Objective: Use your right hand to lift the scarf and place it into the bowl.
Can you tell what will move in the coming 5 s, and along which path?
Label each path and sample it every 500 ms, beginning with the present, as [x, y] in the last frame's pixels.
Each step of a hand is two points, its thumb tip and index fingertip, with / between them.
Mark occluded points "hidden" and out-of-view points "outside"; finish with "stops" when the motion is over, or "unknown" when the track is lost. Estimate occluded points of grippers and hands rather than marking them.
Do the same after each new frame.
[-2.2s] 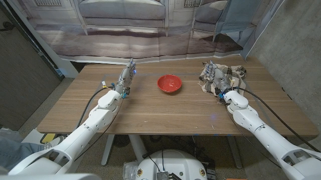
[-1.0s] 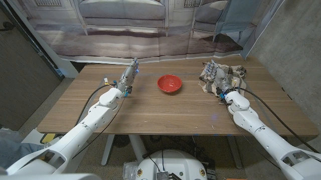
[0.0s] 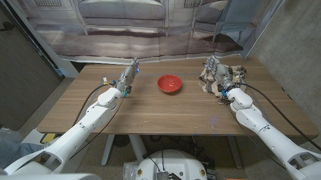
right robot hand: [210, 60]/[213, 55] [210, 58]/[212, 53] [209, 55]/[212, 51] [209, 53]/[212, 48] [210, 52]/[213, 47] [211, 50]/[214, 45] [212, 49]/[214, 44] [214, 49]/[215, 44] [217, 49]/[217, 44] [222, 51]/[220, 45] [225, 52]/[222, 45]

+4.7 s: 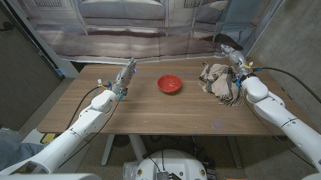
right robot hand: [224, 51]/[221, 45] [225, 53]/[222, 45] [224, 52]/[222, 46] [223, 51]/[223, 47] [221, 51]/[223, 48] [219, 52]/[223, 48] [217, 54]/[223, 49] [216, 55]/[223, 50] [215, 57]/[223, 51] [214, 59]/[223, 52] [214, 61]/[223, 54]

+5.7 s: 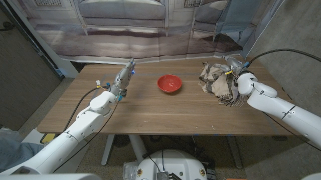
right robot hand: [213, 65]/[222, 57] [212, 68]/[221, 59] [212, 70]/[221, 61] [212, 72]/[220, 63] [212, 73]/[220, 65] [213, 75]/[220, 68] [213, 77]/[220, 70] [214, 78]/[219, 73] [215, 79]/[219, 74] [217, 80]/[220, 75] [218, 80]/[221, 75]

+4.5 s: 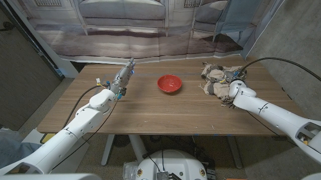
beige plaid scarf: [224, 84] [225, 84] [225, 84] [224, 83] [223, 82] [223, 80] [223, 78] [223, 76] [222, 73] [220, 71] [218, 70]
right robot hand: [217, 80]/[220, 75] [218, 80]/[221, 75] [218, 80]/[221, 74] [218, 78]/[220, 72] [219, 76]/[221, 69] [220, 73]/[222, 65] [221, 70]/[223, 62] [222, 67]/[223, 59] [222, 64]/[223, 55] [222, 61]/[223, 52] [220, 58]/[220, 49]

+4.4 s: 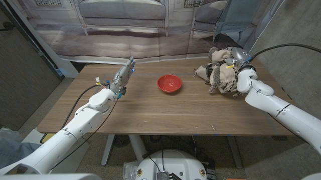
beige plaid scarf: [221, 71] [219, 70] [217, 69] [214, 67] [210, 65] [206, 64] [202, 63] [197, 63] [191, 66] [187, 69] [184, 72]
left robot hand: [129, 60]/[132, 57] [129, 60]/[132, 56] [129, 60]/[131, 56] [129, 60]/[131, 56] [129, 59]/[131, 56] [129, 59]/[131, 55] [128, 58]/[131, 54] [128, 58]/[131, 54] [128, 56]/[131, 52] stops
right robot hand: [222, 61]/[223, 52] [221, 59]/[221, 50] [219, 56]/[218, 47] [217, 55]/[215, 45] [214, 53]/[210, 42] [210, 52]/[205, 40] [206, 50]/[200, 38] [201, 49]/[194, 37] [192, 51]/[184, 41] [186, 54]/[177, 44] [182, 56]/[174, 47]

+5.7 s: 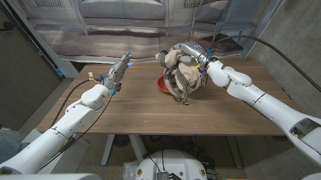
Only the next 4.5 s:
beige plaid scarf: [182, 75] [182, 77] [182, 80] [182, 82] [181, 83] [181, 84] [181, 86] stops
right robot hand: [179, 59]/[170, 51] [177, 62]/[169, 54] [177, 65]/[169, 58] [177, 67]/[170, 61] [176, 70]/[170, 63] [176, 72]/[170, 66] [176, 74]/[169, 68] [176, 77]/[169, 71] [176, 79]/[170, 73] [176, 80]/[170, 74]

